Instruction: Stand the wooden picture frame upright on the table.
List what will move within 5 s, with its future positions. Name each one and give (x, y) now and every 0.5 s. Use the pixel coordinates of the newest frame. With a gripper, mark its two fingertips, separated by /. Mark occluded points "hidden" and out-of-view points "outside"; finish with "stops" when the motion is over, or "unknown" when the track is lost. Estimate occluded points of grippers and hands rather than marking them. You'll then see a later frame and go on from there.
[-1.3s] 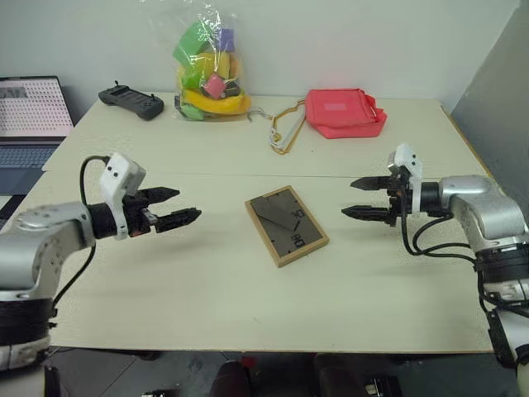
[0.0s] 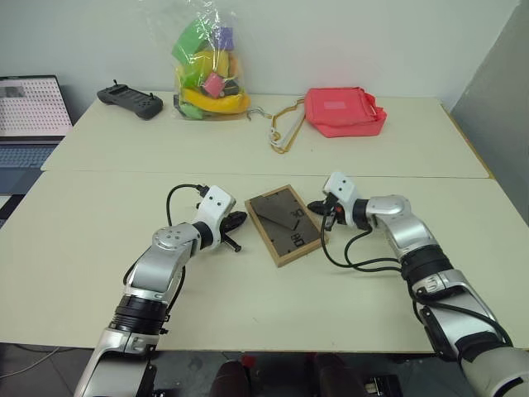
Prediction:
wooden picture frame: (286, 226) (273, 238) (279, 254) (279, 254) (272, 253) (265, 252) (264, 239) (263, 208) (269, 189) (271, 196) (273, 200)
left gripper: (246, 214)/(246, 218) (244, 225)/(243, 228) (247, 243)/(246, 246) (245, 262)/(243, 265) (255, 267)/(251, 273) (266, 272)/(260, 282) (269, 264)/(265, 271) (268, 236)/(263, 242) (271, 222)/(266, 228) (271, 231)/(266, 238) (271, 235)/(266, 242)
right gripper: (308, 205)/(308, 208) (301, 227)/(301, 230) (307, 241)/(307, 244) (319, 238)/(319, 241) (308, 245)/(308, 248) (297, 252)/(297, 255) (308, 241)/(306, 246) (322, 206)/(317, 216) (283, 166)/(271, 189) (294, 174)/(285, 199) (307, 185)/(303, 194)

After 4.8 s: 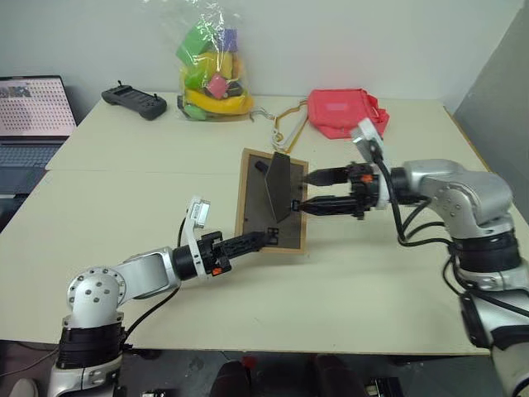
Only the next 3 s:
wooden picture frame: (273, 201) (272, 199) (283, 206) (287, 209) (288, 195) (286, 174) (287, 190)
left gripper: (271, 237)/(266, 244) (271, 230)/(267, 237) (280, 238)/(275, 245) (266, 229)/(261, 238) (220, 194)/(224, 209) (217, 210)/(248, 225) (226, 216)/(256, 233)
right gripper: (302, 179)/(293, 206) (318, 197)/(321, 169) (303, 189)/(304, 166) (302, 185)/(298, 172) (302, 192)/(298, 181) (291, 204)/(286, 209) (289, 217)/(284, 222)

